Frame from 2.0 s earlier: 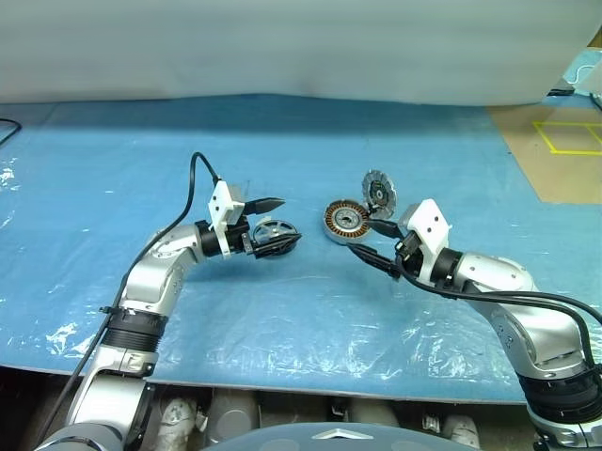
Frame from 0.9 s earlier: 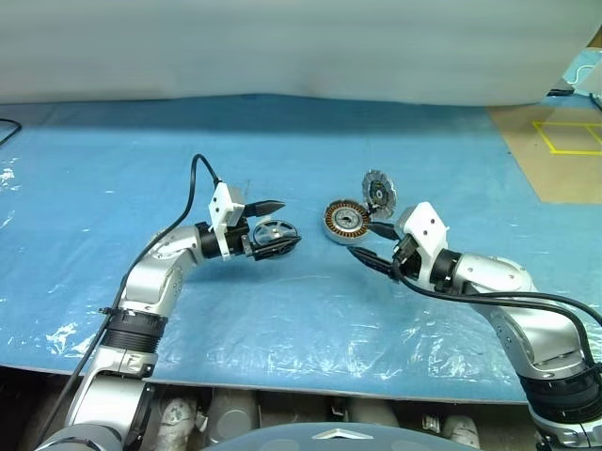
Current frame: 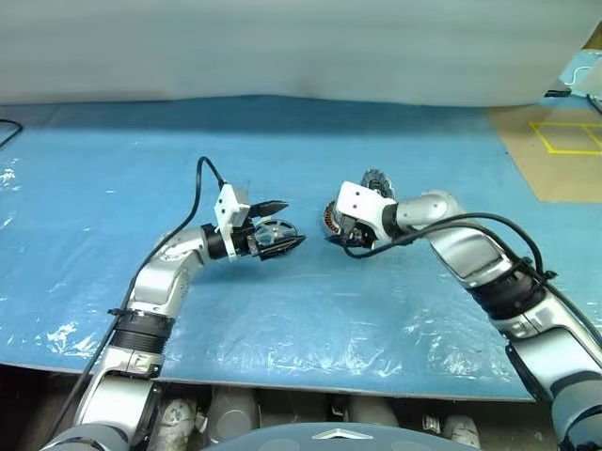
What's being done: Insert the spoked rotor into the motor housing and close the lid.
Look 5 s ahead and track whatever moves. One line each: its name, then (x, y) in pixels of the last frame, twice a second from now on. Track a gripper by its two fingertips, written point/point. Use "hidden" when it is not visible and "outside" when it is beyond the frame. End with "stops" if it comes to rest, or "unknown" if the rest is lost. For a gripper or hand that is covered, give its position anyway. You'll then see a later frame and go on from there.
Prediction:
motor housing with copper coils: (346, 222) (346, 222) (347, 223) (347, 225) (351, 277) (351, 283) (350, 280) stops
round metal motor lid: (378, 195) (377, 194) (379, 195) (379, 201) (370, 237) (365, 240) (361, 235) (357, 230) stops
left gripper: (289, 204)/(307, 237) (287, 210)/(305, 242) (291, 210)/(309, 243) (293, 210)/(311, 243) (293, 210)/(311, 243) (292, 212)/(311, 244) (291, 213)/(310, 245) (291, 214)/(309, 246) (294, 219)/(310, 253) (307, 220)/(319, 259) (319, 214)/(328, 256)
right gripper: (338, 221)/(325, 239) (346, 223)/(339, 238) (353, 225)/(344, 244) (355, 228)/(352, 248) (357, 276)/(370, 293) (362, 278)/(381, 303) (367, 270)/(392, 306) (372, 261)/(403, 309) (422, 239)/(406, 270) (410, 250)/(398, 246) (404, 237)/(388, 233)

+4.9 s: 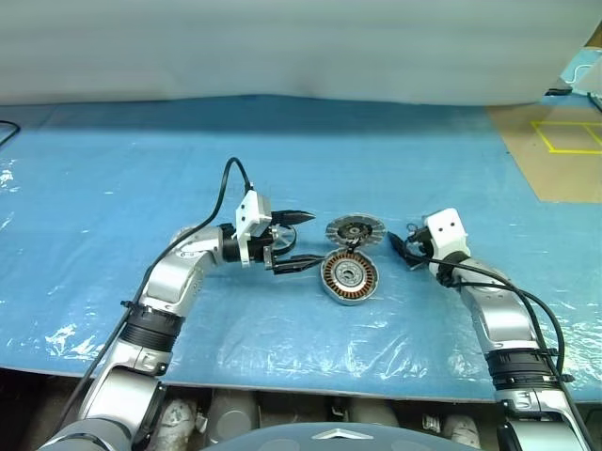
small metal washer: (412, 227) (409, 229) (394, 239) (377, 253) (355, 272) (353, 276) stops
left gripper: (316, 216)/(325, 257) (326, 207)/(336, 250) (323, 208)/(334, 250) (319, 214)/(328, 256) (308, 239)/(314, 284) (304, 251)/(309, 297) (305, 251)/(309, 298) (304, 253)/(307, 300) (306, 245)/(310, 291) (305, 239)/(309, 284) (305, 239)/(309, 283)
right gripper: (404, 237)/(388, 232) (403, 239)/(387, 236) (395, 241)/(384, 243) (382, 249)/(374, 256) (358, 266)/(354, 279) (355, 269)/(350, 283) (351, 268)/(346, 281) (348, 267)/(343, 280) (352, 268)/(348, 281) (351, 266)/(346, 280) (354, 260)/(346, 282)

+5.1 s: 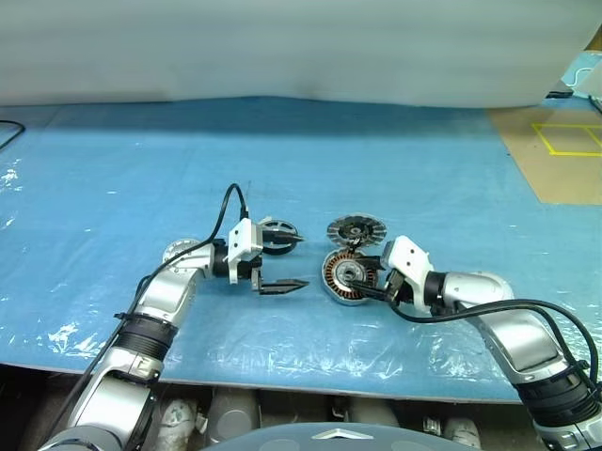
round metal motor lid: (357, 230) (360, 229) (360, 230) (361, 231) (363, 232) (365, 233) stops
left gripper: (305, 239)/(309, 283) (306, 236)/(310, 280) (302, 238)/(308, 280) (290, 230)/(298, 271) (276, 215)/(285, 250) (274, 205)/(280, 235) (284, 211)/(288, 240) (283, 206)/(289, 231) (286, 212)/(289, 238) (285, 219)/(287, 242) (284, 223)/(288, 242)
right gripper: (355, 259)/(346, 283) (355, 252)/(342, 276) (346, 265)/(344, 272) (351, 266)/(349, 271) (361, 263)/(359, 267) (374, 260)/(372, 265) (366, 257)/(364, 261) (367, 255)/(365, 258) (366, 262)/(364, 265) (362, 266)/(360, 270) (359, 271)/(357, 274)

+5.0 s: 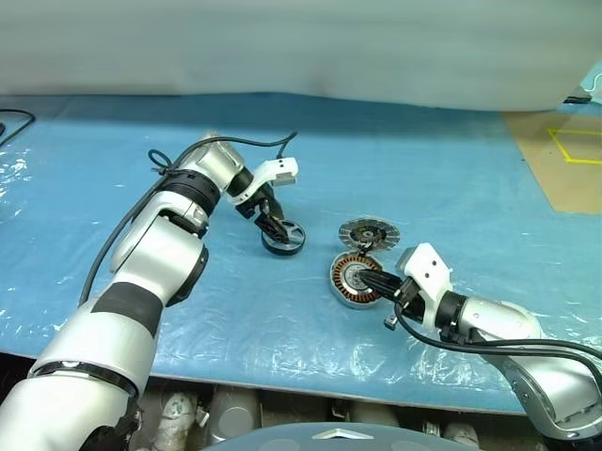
spoked rotor: (283, 238) (283, 239) (281, 239) (282, 240) (285, 237) (287, 238) (285, 238) (283, 239) (279, 241) (296, 255) (332, 265)
left gripper: (284, 223)/(288, 242) (282, 231)/(281, 247) (278, 237)/(275, 252) (271, 232)/(267, 246) (280, 211)/(274, 241) (291, 218)/(285, 242) (288, 224)/(284, 243) (286, 226)/(282, 244) (283, 230)/(279, 247) (297, 244)/(293, 258) (333, 254)/(329, 268)
right gripper: (359, 271)/(357, 274) (361, 270)/(359, 274) (362, 272)/(360, 275) (362, 273)/(360, 277) (361, 272)/(359, 275) (362, 276)/(360, 280) (364, 279)/(362, 282) (364, 280)/(362, 284) (365, 282)/(363, 286) (375, 270)/(373, 275) (387, 269)/(385, 274)

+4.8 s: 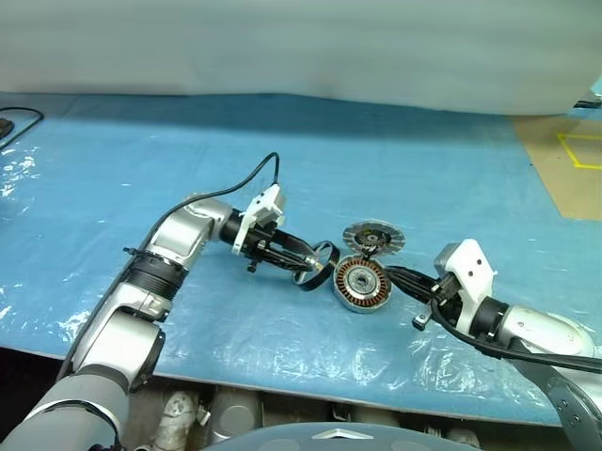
spoked rotor: (316, 266) (357, 264) (359, 267) (362, 269) (360, 269) (359, 269) (361, 274) (362, 277) stops
left gripper: (317, 254)/(313, 269) (357, 254)/(353, 268) (360, 257)/(356, 270) (363, 259)/(359, 272) (361, 258)/(357, 272) (358, 258)/(355, 272) (356, 246)/(356, 269) (356, 243)/(356, 267) (345, 241)/(347, 264) (330, 235)/(334, 257) (314, 229)/(321, 249)
right gripper: (385, 267)/(383, 272) (391, 273)/(389, 278) (392, 274)/(390, 279) (393, 275)/(391, 279) (389, 274)/(387, 279) (386, 274)/(384, 278) (386, 276)/(384, 281) (420, 287)/(419, 291) (424, 288)/(422, 292) (393, 279)/(391, 283) (361, 270)/(359, 274)

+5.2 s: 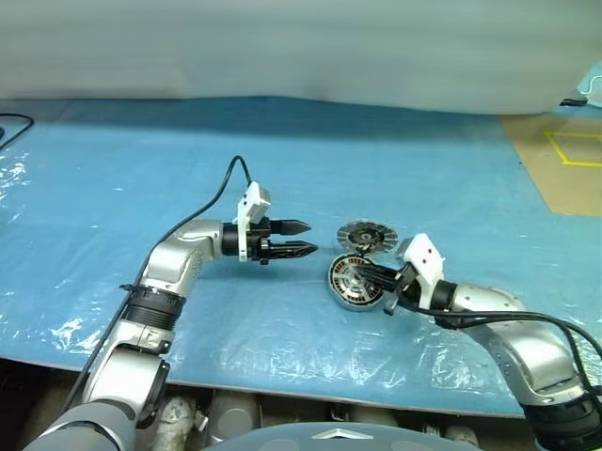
round metal motor lid: (367, 237) (363, 234) (362, 251) (361, 267) (361, 277) (361, 278) (360, 277) (360, 277) (356, 276) (353, 274) (350, 273)
left gripper: (312, 227)/(319, 248) (316, 234)/(321, 257) (315, 231)/(320, 255) (314, 229)/(319, 253) (313, 227)/(319, 252) (311, 231)/(316, 256) (305, 241)/(309, 268) (301, 252)/(301, 281) stops
right gripper: (354, 266)/(353, 271) (427, 220)/(425, 224) (398, 237)/(396, 241) (368, 255)/(367, 259) (352, 257)/(349, 262) (360, 236)/(349, 256) (367, 248)/(351, 286) (364, 257)/(353, 293) (361, 255)/(346, 285) (357, 256)/(341, 285) (354, 256)/(338, 285)

